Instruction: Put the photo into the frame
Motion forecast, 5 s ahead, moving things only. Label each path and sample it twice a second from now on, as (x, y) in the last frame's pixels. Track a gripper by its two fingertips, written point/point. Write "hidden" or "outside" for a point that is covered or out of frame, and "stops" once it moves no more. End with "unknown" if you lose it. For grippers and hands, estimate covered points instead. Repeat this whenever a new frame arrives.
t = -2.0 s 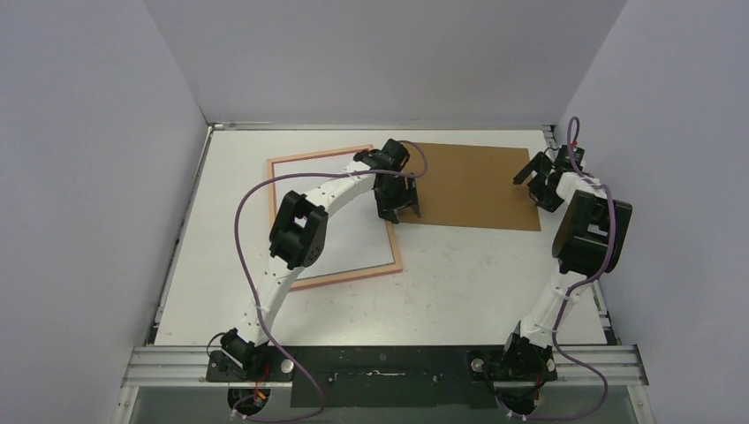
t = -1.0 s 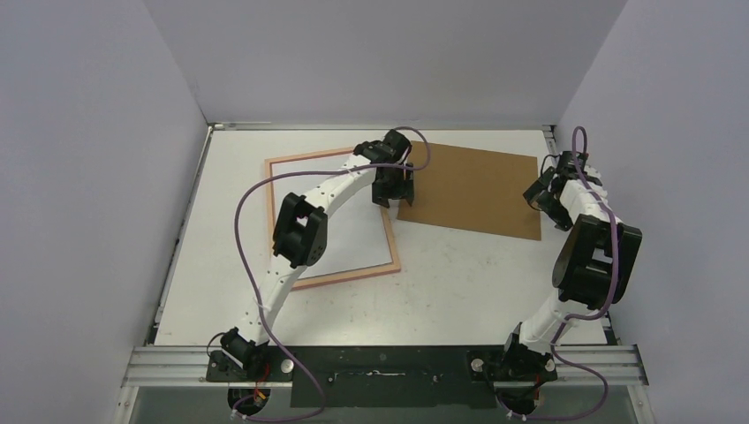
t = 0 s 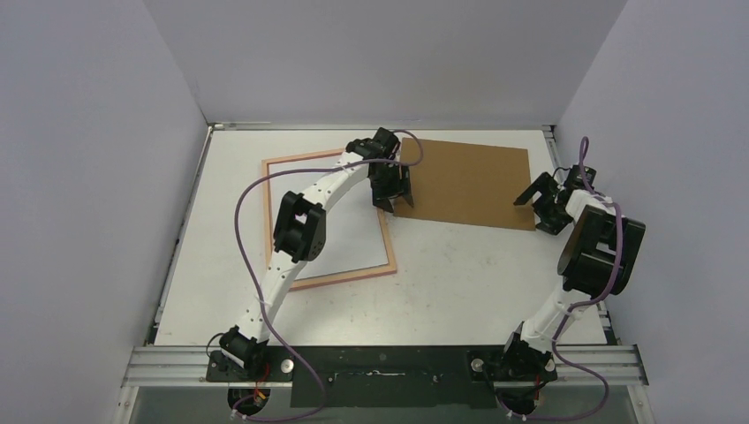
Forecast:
brown backing board: (465, 183) (460, 183) (456, 184) (440, 185) (428, 199) (426, 198) (428, 198) (430, 197) (433, 196) (438, 193) (438, 189)
robot's left gripper: (395, 211)/(413, 206) (395, 205)/(412, 200) (382, 195)/(399, 192) (365, 198)/(383, 197) (354, 222)/(373, 219) (347, 212)/(369, 207) (349, 222)/(366, 214) (354, 222)/(369, 213) (359, 222)/(367, 214) (367, 212)/(369, 209) (369, 206)/(370, 205)
robot's right gripper: (514, 204)/(535, 226) (514, 200)/(533, 223) (496, 218)/(518, 241) (473, 230)/(501, 246) (466, 239)/(497, 251) (465, 232)/(499, 239) (438, 237)/(472, 228) (428, 236)/(461, 226) (426, 235)/(459, 224) (426, 235)/(459, 225) (417, 236)/(448, 219)

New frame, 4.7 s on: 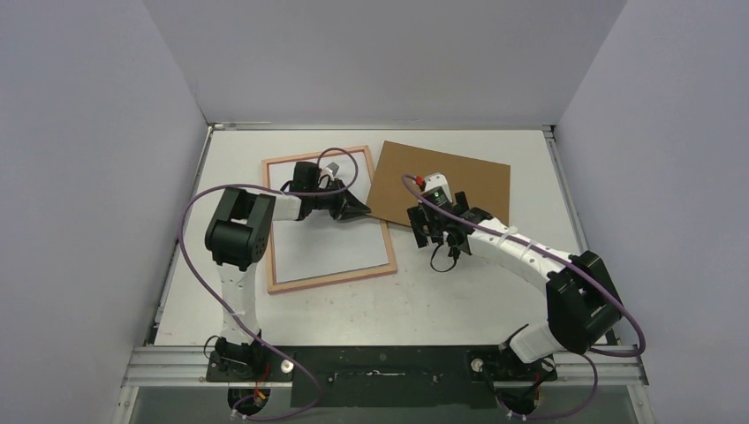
brown backing board: (440, 192) (437, 188) (434, 184) (431, 185) (429, 180) (429, 155) (423, 146) (412, 162) (396, 184) (383, 178) (379, 173)
robot's left gripper: (370, 211)/(370, 210) (369, 199)/(370, 197) (362, 192)/(362, 190) (358, 194)/(359, 192) (356, 184)/(360, 174) (329, 145)/(335, 131) (280, 143)/(296, 131) (260, 172)/(281, 157) (275, 200)/(291, 181) (252, 203)/(273, 186) (260, 211)/(273, 204)
robot's right gripper: (425, 236)/(458, 225) (414, 237)/(440, 214) (425, 231)/(435, 212) (425, 213)/(429, 204) (429, 200)/(429, 198) (432, 176)/(434, 173) (443, 124)/(446, 122) (437, 122)/(440, 122) (417, 141)/(419, 143) (414, 134)/(416, 136) (415, 131)/(417, 132)

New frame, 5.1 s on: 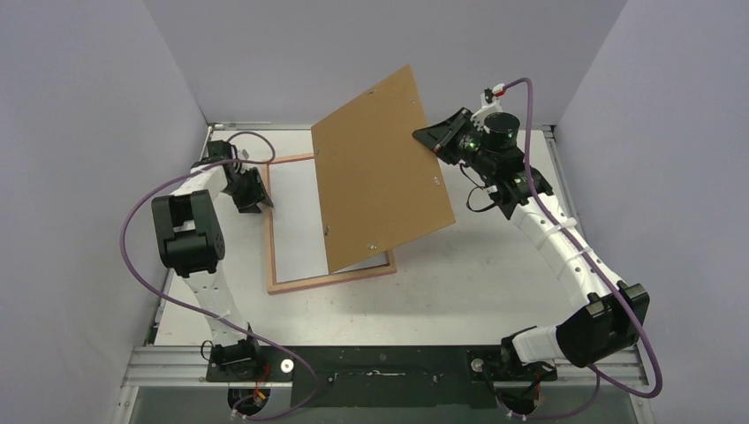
brown backing board: (379, 173) (380, 177) (382, 191) (381, 203) (374, 205) (368, 207) (363, 209) (361, 212) (359, 215) stops
wooden picture frame: (323, 216) (327, 216) (348, 221) (361, 228) stops
robot's left gripper: (261, 210)/(272, 205) (267, 207)/(272, 206) (292, 210)/(297, 208) (293, 215)/(305, 208) (289, 212)/(297, 207) (294, 220)/(300, 215) (298, 218)/(303, 214) stops
robot's right gripper: (415, 133)/(417, 134) (415, 134)/(416, 135) (415, 152)/(417, 154) (415, 164)/(416, 165) (397, 172)/(399, 173) (395, 175)/(397, 176) (391, 178)/(392, 179) (392, 182)/(393, 184) (390, 188)/(392, 189) (390, 198)/(399, 204) (385, 204)/(400, 211)

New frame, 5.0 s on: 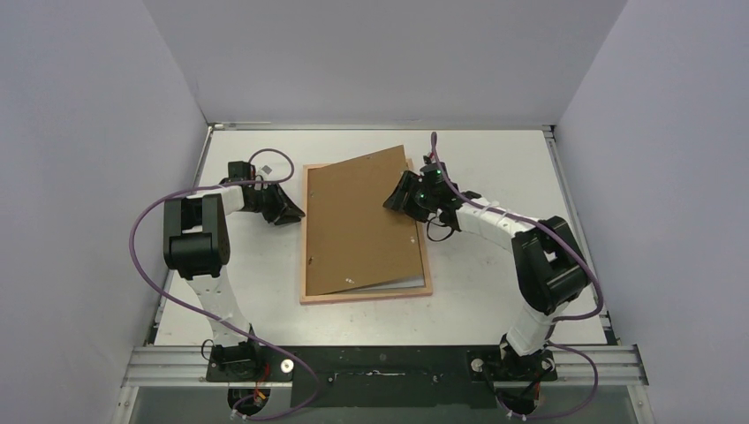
robot's right gripper: (385, 205)/(400, 212) (388, 199)/(409, 206) (405, 207)/(434, 211) (409, 224)/(436, 225) (410, 237)/(430, 236) (409, 239)/(432, 236) (411, 260)/(434, 253) (414, 260)/(434, 254) (416, 256)/(427, 253) stops

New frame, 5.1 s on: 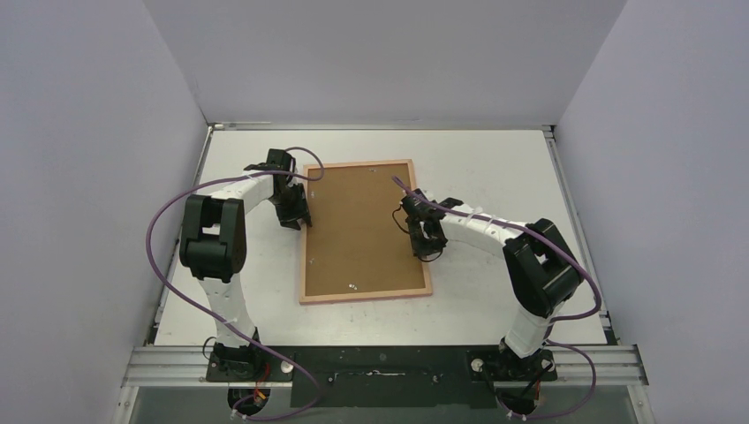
robot's left gripper: (301, 229)/(310, 226) (296, 237)/(315, 231) (295, 238)/(316, 231) (302, 252)/(310, 248) (298, 245)/(303, 243) (301, 244)/(304, 243) (302, 245)/(304, 243) (302, 244)/(304, 243) (303, 243)/(305, 242) (290, 217)/(301, 211) (291, 259)/(307, 250)
robot's right gripper: (419, 255)/(425, 254) (409, 242)/(424, 241) (382, 232)/(396, 232) (337, 260)/(346, 263) (318, 258)/(325, 263) (312, 257)/(317, 261) (306, 258)/(311, 261) (302, 256)/(309, 260) (297, 255)/(308, 259) (303, 234)/(318, 235) (354, 244)/(371, 241)

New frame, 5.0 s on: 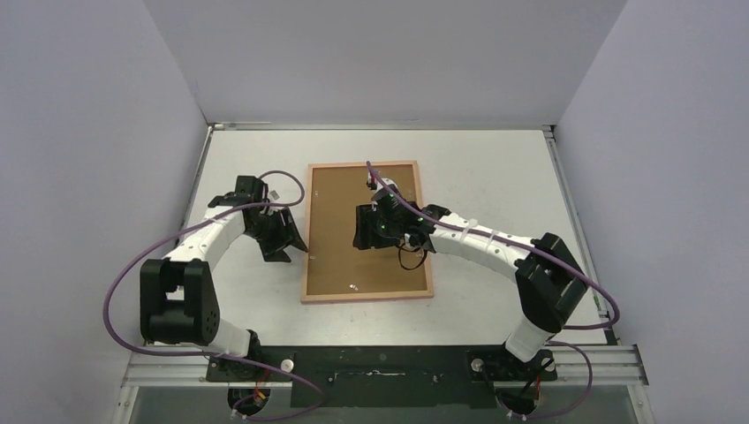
robot's left gripper: (291, 259)/(307, 250) (295, 269)/(305, 264) stops
robot's right gripper: (354, 244)/(371, 242) (347, 275)/(360, 270) (345, 290)/(357, 284) (344, 291)/(356, 286) (343, 291)/(355, 285) (341, 291)/(351, 286) (338, 291)/(349, 286) (336, 294)/(345, 289) (337, 295)/(346, 289) (341, 300)/(350, 294) (346, 299)/(355, 292)

